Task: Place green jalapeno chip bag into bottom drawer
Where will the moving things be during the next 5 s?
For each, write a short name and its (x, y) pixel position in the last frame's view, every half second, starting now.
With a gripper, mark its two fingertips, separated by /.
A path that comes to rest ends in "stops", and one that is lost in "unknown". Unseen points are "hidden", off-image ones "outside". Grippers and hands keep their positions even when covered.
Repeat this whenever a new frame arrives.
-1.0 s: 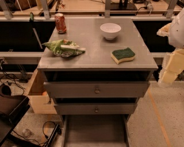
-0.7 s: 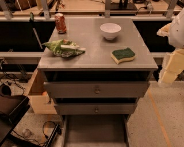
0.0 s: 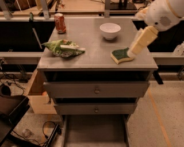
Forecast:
green jalapeno chip bag: (64, 48) (64, 48) (64, 48) (64, 48) (64, 48) (63, 48) (62, 48) (61, 48) (61, 49) (61, 48) (60, 46)
robot gripper: (130, 55)/(136, 16) (117, 47)/(127, 12) (104, 38)/(118, 8) (89, 44)/(102, 15) (74, 49)/(86, 21) (62, 52)/(72, 28) (56, 50)/(62, 35) (52, 48)/(56, 41) (53, 46)/(55, 43) (53, 43)/(54, 41) (52, 40)/(54, 36)

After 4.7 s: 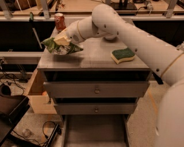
green jalapeno chip bag: (61, 46) (59, 46) (63, 65) (69, 95) (76, 125) (82, 123) (85, 123) (89, 129) (94, 133) (100, 137) (101, 138)
robot gripper: (53, 41)/(55, 38) (52, 39)/(54, 35) (57, 58)/(59, 55) (65, 89)/(67, 85) (74, 119)/(76, 115) (79, 119)/(82, 115) (81, 119)/(83, 115) (85, 124)/(87, 121) (90, 128)/(92, 126) (95, 132)/(97, 130) (98, 133)/(99, 131)

